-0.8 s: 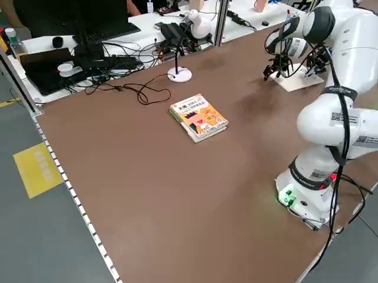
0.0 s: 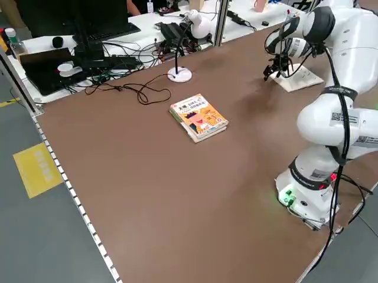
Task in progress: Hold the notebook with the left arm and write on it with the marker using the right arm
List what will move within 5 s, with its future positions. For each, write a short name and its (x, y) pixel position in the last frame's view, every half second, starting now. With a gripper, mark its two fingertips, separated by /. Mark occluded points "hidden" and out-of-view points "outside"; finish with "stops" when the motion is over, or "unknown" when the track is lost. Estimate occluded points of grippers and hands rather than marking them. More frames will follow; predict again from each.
marker pen: (319, 53) (318, 47) (318, 43) (318, 43) (318, 43) (319, 44) (320, 47) (319, 49) stops
robot's left gripper: (276, 77)/(265, 80) (276, 76)/(265, 79) (276, 67)/(264, 69) (269, 52)/(257, 53) (262, 41)/(248, 42) (251, 30)/(236, 31) (241, 23)/(226, 23) (237, 22)/(221, 24) (238, 22)/(221, 24) (236, 25)/(218, 27) (238, 26)/(220, 28)
robot's right gripper: (308, 55)/(306, 54) (319, 50)/(318, 48) (325, 45)/(324, 44) (327, 35)/(326, 35) (323, 42)/(322, 42) (321, 48)/(320, 48) (321, 48)/(319, 48) (322, 47)/(318, 48) (322, 47)/(318, 48) (320, 44)/(316, 45) (321, 26)/(315, 29)

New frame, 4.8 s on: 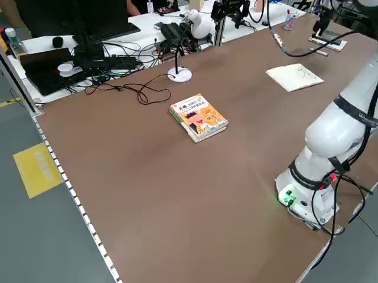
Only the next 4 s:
robot's left gripper: (237, 27)/(219, 29) (243, 22)/(225, 24) (244, 9)/(225, 12) (235, 7)/(216, 10) (236, 8)/(217, 11) (237, 5)/(217, 9) stops
robot's right gripper: (319, 35)/(314, 37) (327, 10)/(320, 14) outside outside outside outside outside outside outside

